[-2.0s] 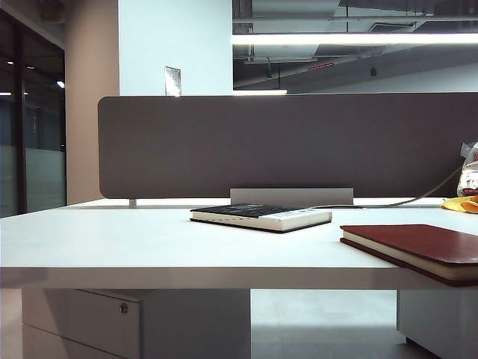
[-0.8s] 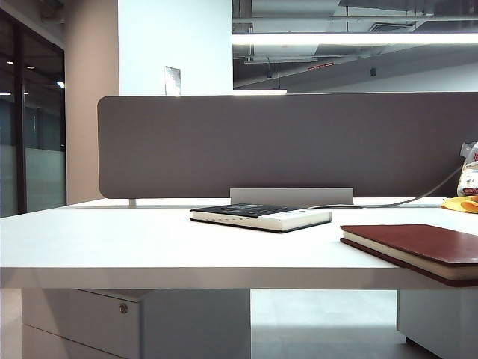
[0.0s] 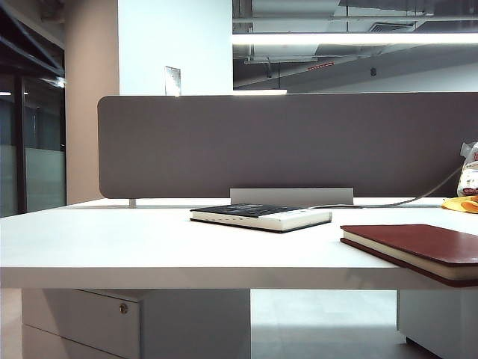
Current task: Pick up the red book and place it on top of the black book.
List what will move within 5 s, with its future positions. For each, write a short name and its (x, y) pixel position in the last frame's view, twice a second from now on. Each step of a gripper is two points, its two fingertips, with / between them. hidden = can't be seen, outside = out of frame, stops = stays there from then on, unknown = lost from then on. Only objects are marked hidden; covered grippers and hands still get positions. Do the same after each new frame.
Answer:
red book: (433, 249) (433, 249) (433, 249) (433, 249) (433, 249) (433, 249) (433, 249) (433, 249) (433, 249) (432, 249) (424, 245)
robot's left gripper: (60, 75)/(60, 75) (99, 35)/(99, 35) (96, 38)/(96, 38) (93, 43)/(93, 43) (92, 46)/(92, 46) stops

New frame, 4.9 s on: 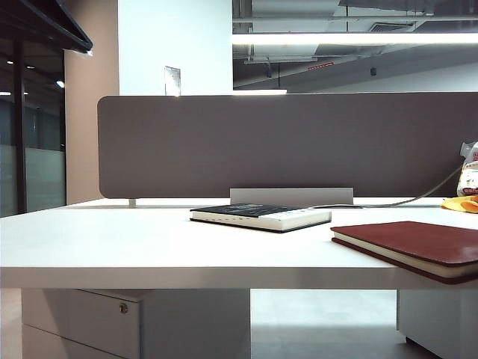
red book: (426, 247) (419, 239) (406, 210) (378, 165) (346, 142) (321, 148) (300, 166) (286, 182) (279, 182) (272, 185) (268, 189)
robot's left gripper: (90, 49)/(90, 49) (90, 49)/(90, 49) (94, 59)/(94, 59) (120, 63)/(120, 63) (140, 67)/(140, 67) (122, 64)/(122, 64) (119, 69)/(119, 69) stops
robot's right gripper: outside outside (465, 200)/(471, 210) (450, 156)/(453, 166) (392, 124)/(394, 133) (359, 122)/(361, 130) (329, 146)/(331, 153) (310, 166)/(312, 172) (306, 171)/(309, 177) (297, 172)/(300, 178) (285, 179)/(287, 185)

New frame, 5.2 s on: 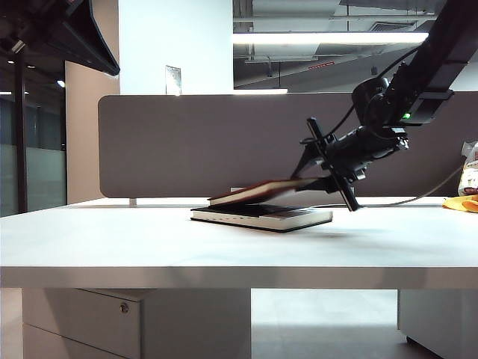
red book: (267, 191) (272, 196) (275, 202) (277, 205) (278, 206) (278, 206) (278, 206) (278, 206) (278, 206) (275, 206) (268, 206)
robot's left gripper: (117, 72)/(117, 72) (117, 72)/(117, 72) (117, 72)/(117, 72) (120, 70)/(120, 70) (120, 69)/(120, 69) (120, 70)/(120, 70) (118, 72)/(118, 72) (126, 56)/(126, 56) (147, 13)/(147, 13) stops
robot's right gripper: (293, 181)/(297, 191) (300, 184)/(307, 197) (296, 181)/(308, 205) (307, 193)/(321, 215) (327, 203)/(330, 208) (338, 191)/(338, 191) (338, 202)/(339, 203) (328, 207)/(329, 208) (328, 207)/(328, 207) (325, 206)/(325, 207) (314, 199)/(314, 200)

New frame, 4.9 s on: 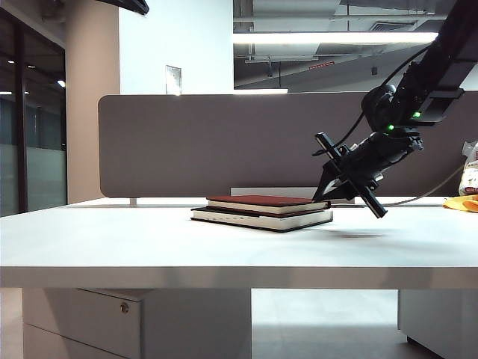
robot's left gripper: (146, 11)/(146, 11) (145, 12)/(145, 12) (138, 18)/(138, 18) (119, 0)/(119, 0) (79, 6)/(79, 6) outside outside outside outside outside outside
robot's right gripper: (314, 201)/(314, 201) (314, 199)/(315, 199) (363, 178)/(363, 178) (377, 153)/(377, 153) (397, 116)/(398, 116) (415, 78)/(416, 79) (446, 5)/(446, 5) outside outside outside outside

